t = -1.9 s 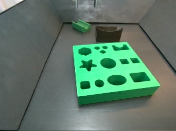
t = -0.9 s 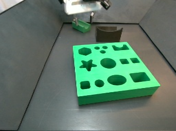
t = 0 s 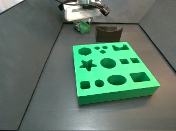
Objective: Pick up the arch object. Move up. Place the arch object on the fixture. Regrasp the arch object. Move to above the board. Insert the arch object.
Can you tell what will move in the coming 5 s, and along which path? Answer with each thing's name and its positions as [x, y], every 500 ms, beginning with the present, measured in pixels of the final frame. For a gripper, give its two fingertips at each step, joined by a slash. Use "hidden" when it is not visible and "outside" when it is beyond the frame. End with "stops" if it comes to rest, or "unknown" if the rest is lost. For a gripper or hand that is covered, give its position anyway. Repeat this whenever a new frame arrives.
green arch block: [82, 27] [82, 23] [82, 20] [83, 13] [83, 3] [88, 2] [94, 3] [101, 4] [107, 4] [109, 2] [111, 2]
gripper: [87, 29]/[81, 30] [87, 29]/[82, 30] [88, 25]/[82, 27] [88, 16]/[83, 18] [88, 6]/[82, 7] outside [97, 6]/[89, 6] [105, 8]/[96, 8] [111, 7]/[103, 7] [116, 4]/[108, 4] [117, 3]/[108, 4]

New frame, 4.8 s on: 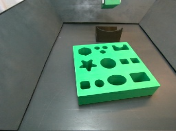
green arch block: [111, 2] [111, 3] [109, 18] [109, 30] stops
gripper: [116, 4]/[108, 4] [117, 4]/[108, 5] [115, 18]/[107, 18] [114, 30]/[106, 29] [114, 30]/[106, 29] [120, 24]/[103, 23] [123, 10]/[105, 10] [127, 1]/outside [126, 1]/outside [125, 1]/outside outside

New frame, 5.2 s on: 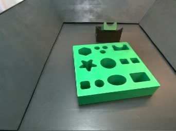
green arch block: [109, 30] [109, 30] [109, 30] [109, 30] [109, 30] [109, 30] [111, 24] [113, 14] [116, 5] hidden hidden
gripper: outside outside outside [118, 10]/[101, 9] [116, 22]/[100, 22] [116, 29]/[100, 29] [113, 29]/[104, 29] [116, 19]/[108, 19] [121, 6]/[113, 6] outside outside

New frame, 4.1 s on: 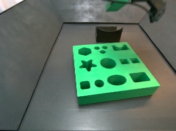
green arch block: [117, 3] hidden hidden hidden hidden hidden hidden hidden [117, 17] [120, 27] [125, 34]
gripper: [122, 3]/[114, 3] outside outside outside outside outside outside [117, 8]/[105, 8] [123, 12]/[112, 13] [127, 24]/[116, 24] [132, 31]/[122, 31]

